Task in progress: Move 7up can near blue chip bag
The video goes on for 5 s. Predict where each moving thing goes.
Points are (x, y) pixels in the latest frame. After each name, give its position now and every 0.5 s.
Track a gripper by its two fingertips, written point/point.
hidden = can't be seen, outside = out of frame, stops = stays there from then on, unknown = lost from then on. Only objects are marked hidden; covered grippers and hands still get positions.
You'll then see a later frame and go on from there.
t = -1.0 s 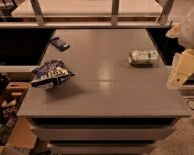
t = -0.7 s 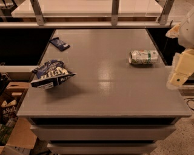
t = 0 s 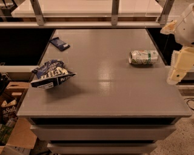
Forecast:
7up can: (143, 58) (143, 58) (143, 58) (143, 58) (143, 58) (141, 57) (138, 56) (122, 60) (107, 64) (104, 64) (98, 68)
robot gripper: (161, 32)/(171, 83) (148, 35)/(167, 79) (136, 41)/(159, 78) (137, 45)/(156, 76) (139, 49)/(153, 73) (137, 50)/(149, 68) (135, 51)/(144, 62) (120, 54)/(131, 66) (104, 58)/(117, 70) (101, 59)/(115, 71) (94, 62)/(108, 74)

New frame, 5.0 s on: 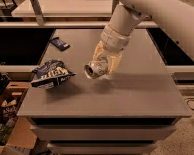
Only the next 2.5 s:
7up can: (98, 68) (86, 74) (75, 81) (73, 83) (72, 83) (71, 83)
blue chip bag: (52, 74) (50, 75) (45, 75) stops
robot gripper: (94, 62)/(108, 74) (82, 67)/(97, 79) (71, 73)/(87, 85) (68, 75)/(84, 87) (67, 76)/(83, 87) (66, 75)/(83, 86)

